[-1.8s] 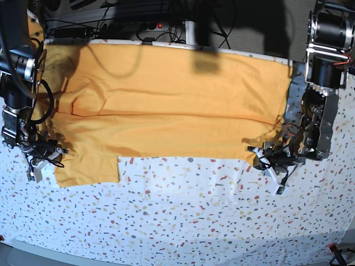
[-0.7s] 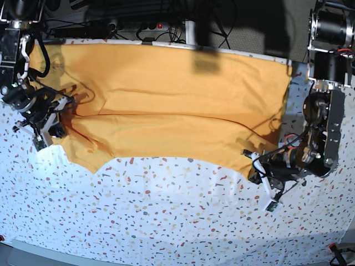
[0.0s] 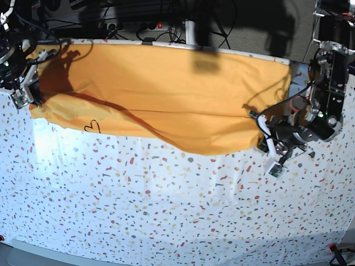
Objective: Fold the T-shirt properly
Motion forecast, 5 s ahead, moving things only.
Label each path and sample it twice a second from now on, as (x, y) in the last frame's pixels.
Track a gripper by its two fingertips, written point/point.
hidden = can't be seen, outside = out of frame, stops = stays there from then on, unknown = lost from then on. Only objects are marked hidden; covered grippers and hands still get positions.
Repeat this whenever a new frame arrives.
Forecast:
robot's left gripper: (259, 146)/(258, 145) (270, 121)/(270, 120) (274, 119)/(273, 118) (277, 113)/(276, 113) (284, 109)/(275, 103) (285, 105)/(276, 99) (289, 105)/(279, 98) (269, 137)/(259, 129) (268, 110)/(259, 103) (264, 110)/(255, 102) (269, 98)/(261, 89)
robot's right gripper: (46, 106)/(46, 106) (48, 92)/(47, 92) (47, 70)/(46, 71) (45, 68)/(44, 68) (53, 65)/(42, 75) (56, 76)/(44, 86) (57, 77)/(44, 86) (62, 78)/(50, 87) (63, 77)/(50, 87) (62, 82)/(49, 91) (62, 82)/(49, 91)

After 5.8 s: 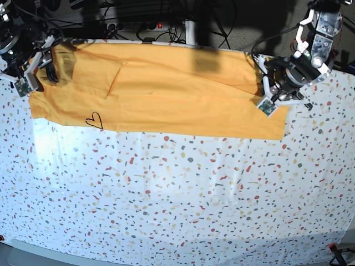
yellow T-shirt: (158, 90) (161, 90) (162, 90) (163, 90) (164, 89) (164, 89) (163, 91) (157, 102) (150, 124) (155, 125) (157, 125)
robot's left gripper: (264, 95)/(263, 94) (266, 83)/(266, 82) (262, 81)/(261, 81) (274, 71)/(273, 71) (284, 74)/(273, 65) (291, 109)/(277, 102) (272, 111)/(258, 104) (254, 106)/(242, 101) (257, 121)/(246, 116) (271, 153)/(258, 148) (298, 141)/(282, 138)
robot's right gripper: (62, 82)/(49, 91) (62, 82)/(49, 91) (62, 82)/(49, 91) (62, 82)/(49, 91) (62, 82)/(49, 91) (71, 100)/(58, 107) (70, 104)/(58, 106) (83, 96)/(72, 99) (81, 130)/(71, 131) (75, 154)/(64, 156) (89, 130)/(77, 135)

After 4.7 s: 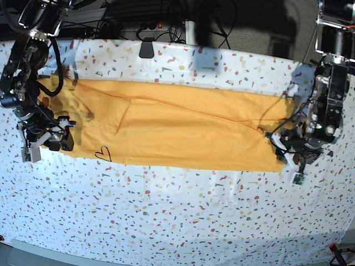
yellow T-shirt: (157, 125) (157, 125) (157, 125) (152, 125) (145, 124) (135, 123) (125, 123) (124, 123) (120, 122) stops
robot's left gripper: (292, 160)/(279, 156) (291, 133)/(276, 131) (267, 122)/(256, 121) (266, 126)/(259, 125) (253, 126)/(252, 126) (216, 147)/(215, 146) (182, 132)/(181, 131) (178, 132)/(177, 131) (158, 138)/(143, 128) (184, 145)/(170, 134) (225, 144)/(211, 136)
robot's right gripper: (77, 154)/(65, 156) (97, 103)/(84, 110) (102, 85)/(89, 94) (102, 85)/(89, 94) (102, 85)/(89, 93) (104, 86)/(91, 94) (107, 87)/(93, 95) stops

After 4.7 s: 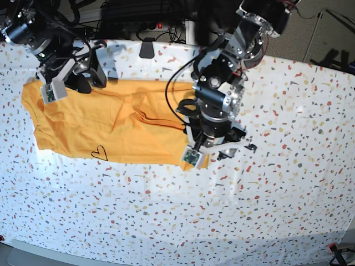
robot's left gripper: (217, 156)/(202, 148) (221, 134)/(207, 127) (194, 147)/(180, 139) (164, 145)/(152, 137) (142, 175)/(129, 166) (175, 148)/(164, 137) (160, 158)/(149, 148) (156, 154)/(145, 145) (150, 168)/(138, 159) (169, 160)/(158, 150) (169, 150)/(158, 141)
robot's right gripper: (109, 88)/(95, 96) (109, 88)/(96, 96) (111, 88)/(98, 96) (111, 88)/(98, 96) (111, 88)/(98, 96) (108, 106)/(95, 114) (108, 107)/(95, 115) (108, 108)/(95, 116) (108, 109)/(94, 117) (40, 135)/(22, 139) (49, 145)/(23, 151)

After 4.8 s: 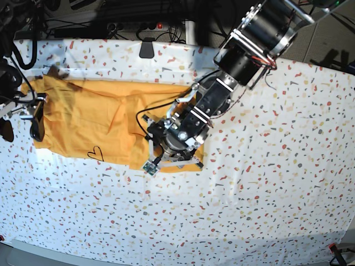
yellow T-shirt: (115, 124) (115, 124) (121, 126) (124, 127) (124, 127) (125, 127) (126, 127) (127, 127) (130, 128) (141, 132) (149, 137)
robot's left gripper: (170, 156)/(159, 146) (169, 150)/(158, 141) (180, 151)/(169, 142) (185, 147)/(175, 138) (185, 147)/(175, 138) (185, 147)/(175, 138) (186, 147)/(175, 138) (185, 147)/(175, 138) (186, 147)/(175, 138) (186, 148)/(175, 138) (184, 153)/(172, 143)
robot's right gripper: (45, 141)/(18, 147) (48, 148)/(21, 153) (27, 134)/(8, 134) (22, 129)/(13, 118) (28, 130)/(18, 120) (56, 127)/(43, 121) (66, 128)/(56, 121) (68, 130)/(60, 123) (71, 120)/(70, 119) (69, 155)/(68, 154) (86, 173)/(85, 172)

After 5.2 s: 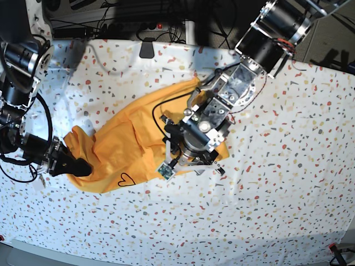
yellow T-shirt: (151, 139) (156, 138) (169, 136) (181, 132) (189, 128) (195, 128) (198, 129) (202, 131) (205, 136) (210, 138) (211, 139)
robot's left gripper: (189, 162)/(177, 151) (210, 125)/(199, 115) (209, 130)/(198, 119) (209, 143)/(198, 132) (248, 151)/(238, 141) (226, 113)/(214, 103) (219, 111)/(208, 101) (224, 118)/(213, 108) (230, 127)/(219, 116) (267, 147)/(255, 140) (308, 162)/(296, 158)
robot's right gripper: (84, 177)/(84, 176) (85, 176)/(85, 175) (125, 180)/(124, 180) (173, 168)/(171, 169) (192, 152)/(190, 153) (192, 152)/(190, 153) (189, 143)/(186, 146) (210, 135)/(207, 137) (217, 139)/(214, 142) (232, 145)/(225, 151) (236, 152)/(226, 160)

